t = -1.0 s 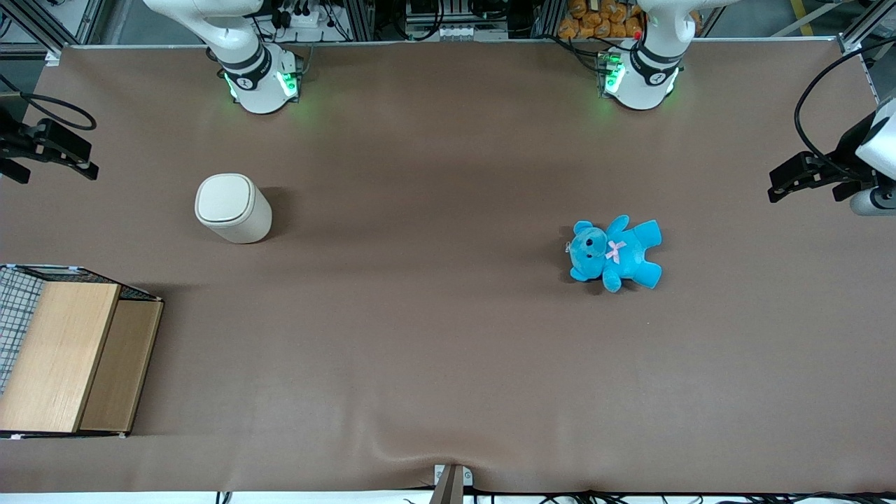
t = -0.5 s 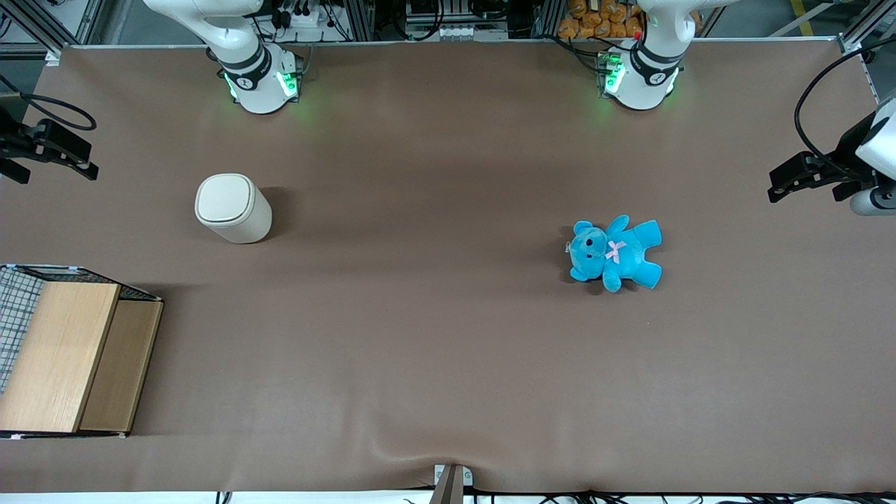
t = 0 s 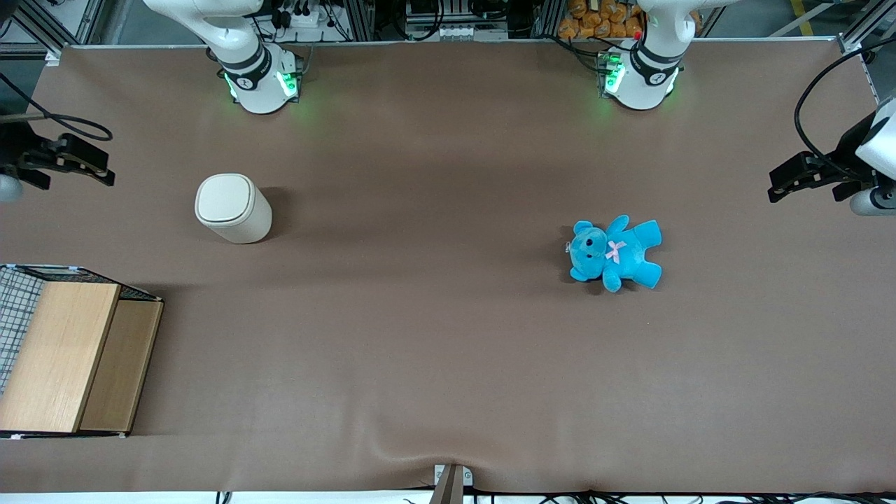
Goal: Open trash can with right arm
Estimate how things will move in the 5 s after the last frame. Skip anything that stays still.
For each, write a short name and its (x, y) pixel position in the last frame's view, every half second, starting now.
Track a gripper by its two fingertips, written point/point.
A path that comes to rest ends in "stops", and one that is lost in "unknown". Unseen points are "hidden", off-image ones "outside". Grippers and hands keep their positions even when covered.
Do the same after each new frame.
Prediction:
left gripper: (112, 183)/(115, 175) (134, 188)/(136, 179) (149, 188)/(149, 180) (163, 188)/(163, 181) (176, 189)/(176, 183) (190, 190)/(190, 184) (197, 192)/(197, 186) (201, 194)/(201, 189) stops

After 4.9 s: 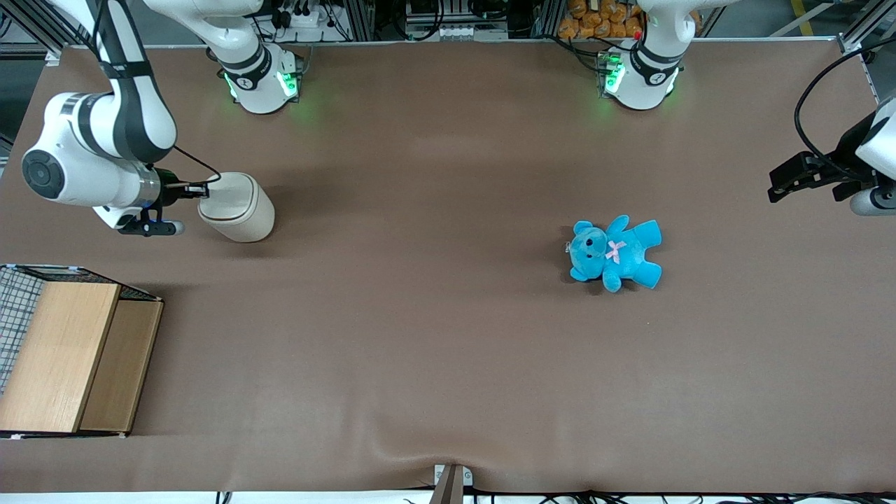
left gripper: (209, 195)/(209, 189) (198, 192)/(198, 185) (206, 184)/(206, 177) (215, 179)/(215, 171) (176, 178)/(176, 169) (127, 157)/(129, 149) (115, 161)/(119, 152) (107, 171)/(111, 163) (101, 177)/(106, 169) stops

